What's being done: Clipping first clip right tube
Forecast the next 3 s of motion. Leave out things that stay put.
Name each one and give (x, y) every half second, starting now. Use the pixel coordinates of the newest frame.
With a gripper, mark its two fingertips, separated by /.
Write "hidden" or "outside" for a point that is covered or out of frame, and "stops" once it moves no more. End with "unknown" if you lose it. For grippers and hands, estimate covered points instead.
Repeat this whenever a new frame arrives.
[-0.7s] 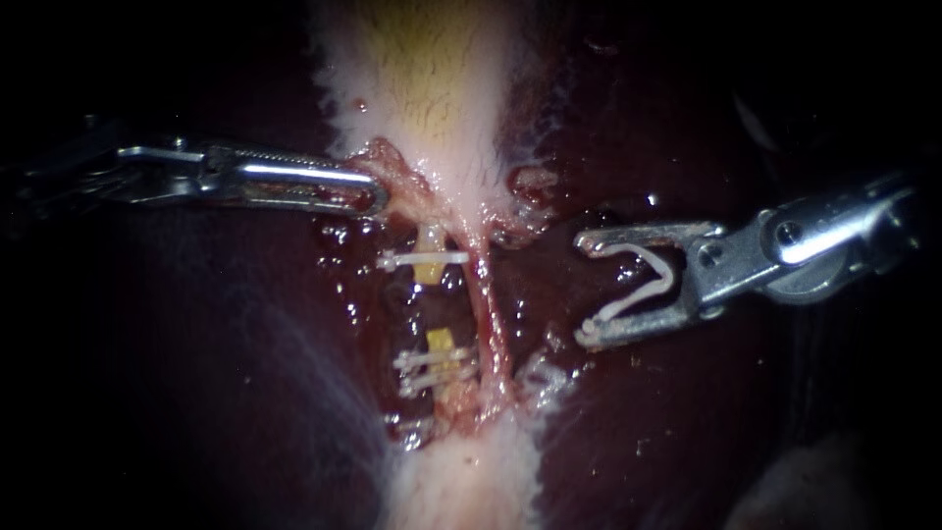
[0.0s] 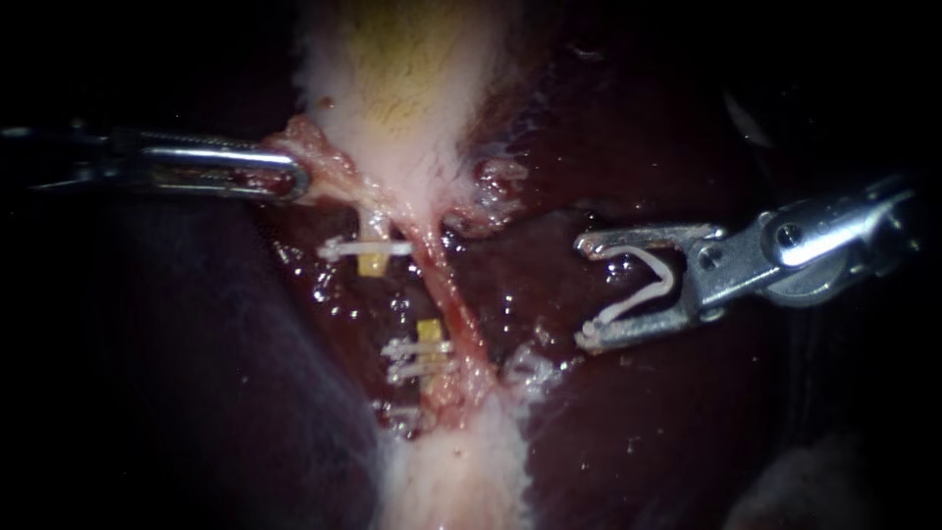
white surgical clip: (637, 284) (581, 303) (518, 326) (473, 352) (462, 381) (458, 402) (452, 401)
right gripper: (578, 244)/(578, 342) (529, 266)/(515, 362) (480, 294)/(462, 383) (440, 323)/(425, 405) (423, 355)/(412, 438) (418, 382)/(407, 454) (408, 396)/(399, 434)

